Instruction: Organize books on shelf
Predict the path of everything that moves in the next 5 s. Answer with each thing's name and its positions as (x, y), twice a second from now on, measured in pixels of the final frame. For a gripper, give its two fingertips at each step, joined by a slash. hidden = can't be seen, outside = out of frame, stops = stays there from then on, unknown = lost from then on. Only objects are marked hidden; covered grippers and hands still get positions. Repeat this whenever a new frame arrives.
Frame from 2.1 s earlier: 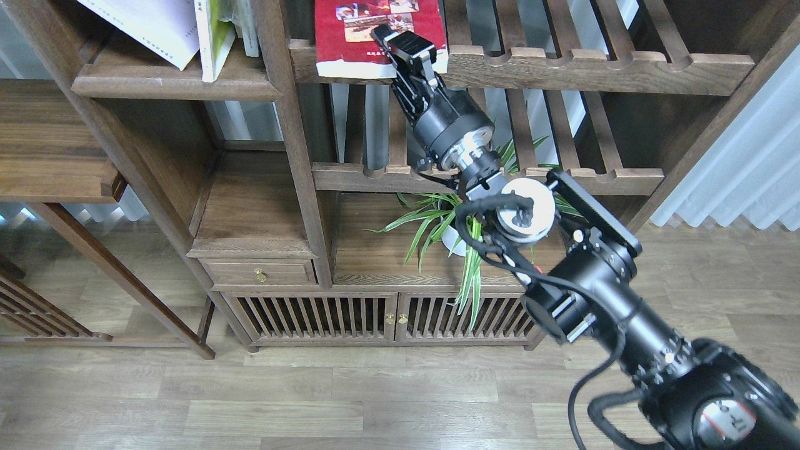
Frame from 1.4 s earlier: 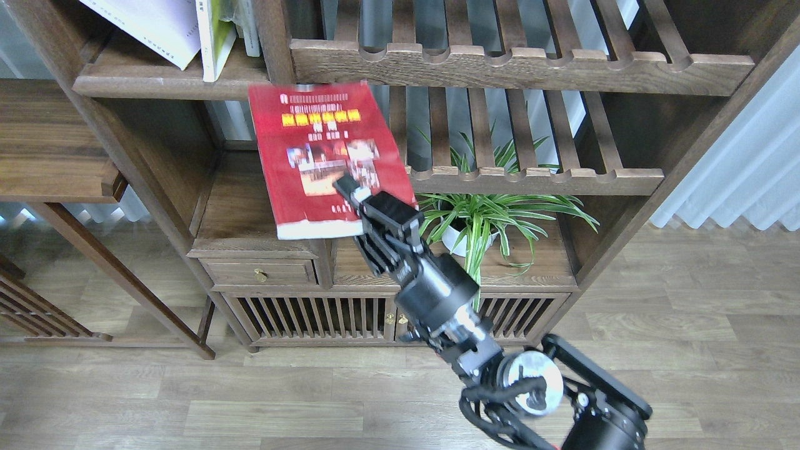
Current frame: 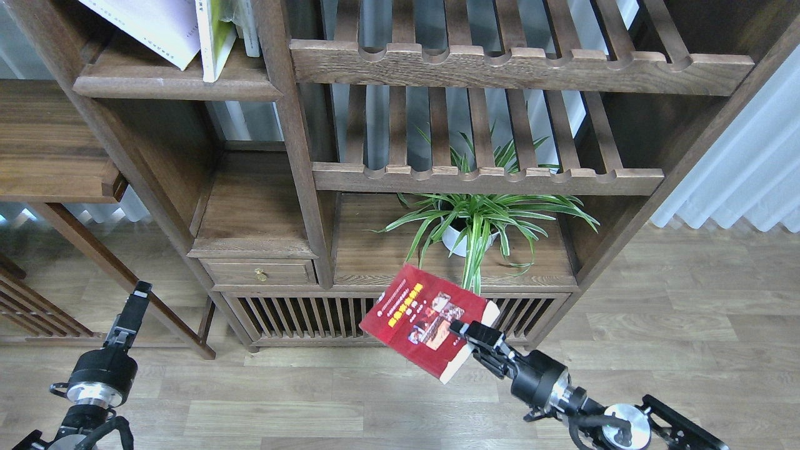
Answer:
red book: (429, 321) (392, 333) (381, 325) (379, 313) (380, 314) (380, 315) (383, 310) (389, 288) (385, 273) (375, 283) (368, 300)
robot's left gripper: (117, 288)/(171, 307) (187, 292)/(234, 315) (188, 308)/(226, 345) (240, 325)/(273, 367) (284, 306)/(323, 341) (172, 191)/(228, 212) (199, 173)/(246, 216) (203, 219)/(262, 243) (238, 307)/(291, 316) (261, 326)/(302, 351) (208, 306)/(249, 338)
robot's right gripper: (450, 327)/(449, 328) (411, 343)/(410, 344) (394, 319)/(393, 320) (403, 315)/(401, 317) (403, 315)/(401, 317) (405, 320)/(403, 322) (404, 315)/(402, 317) (411, 297)/(409, 299) (411, 281)/(409, 283) (405, 285)/(402, 287) (392, 305)/(390, 308)

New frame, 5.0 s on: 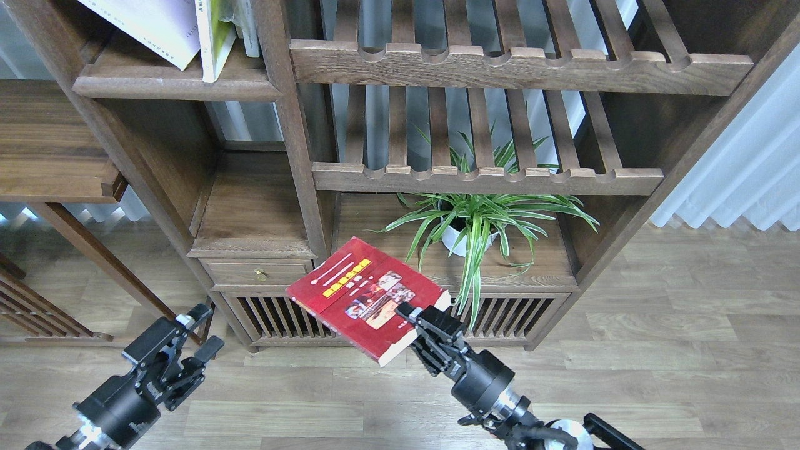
red book: (368, 300) (329, 310) (315, 321) (316, 325) (310, 327) (293, 331) (219, 286) (149, 233) (74, 133) (42, 48) hidden
robot's left gripper: (208, 305)/(250, 337) (233, 302)/(274, 340) (256, 293)/(290, 325) (283, 302)/(308, 328) (310, 310)/(311, 312) (290, 319)/(291, 320) (212, 274)/(213, 275) (128, 195)/(129, 197) (60, 107)/(62, 109) outside outside
robot's right gripper: (390, 306)/(388, 308) (353, 313)/(350, 315) (345, 326)/(343, 329) (339, 334)/(337, 337) (332, 346)/(330, 349) (372, 304)/(333, 348) (437, 267)/(396, 299) (436, 252)/(396, 287) (429, 247)/(388, 281) stops

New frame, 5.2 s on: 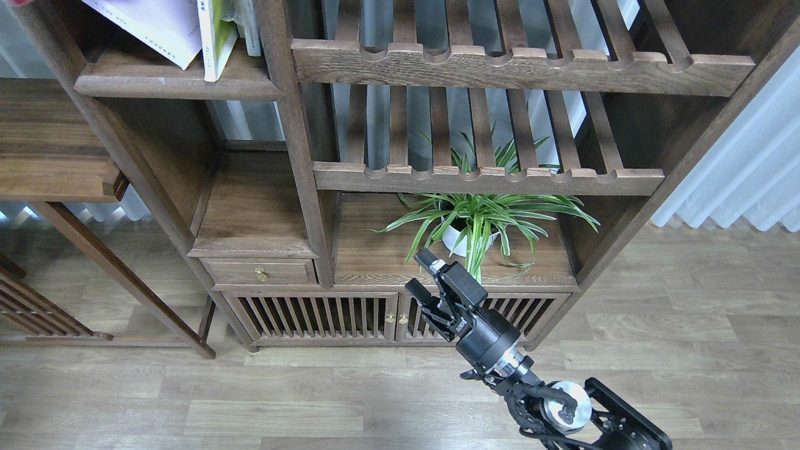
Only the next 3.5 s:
red book: hidden hidden hidden hidden (172, 3) (181, 7) (191, 13) (195, 13)
robot's right gripper: (431, 249)/(389, 282) (433, 256)/(391, 288) (434, 261)/(392, 293) (435, 262)/(394, 294) stops

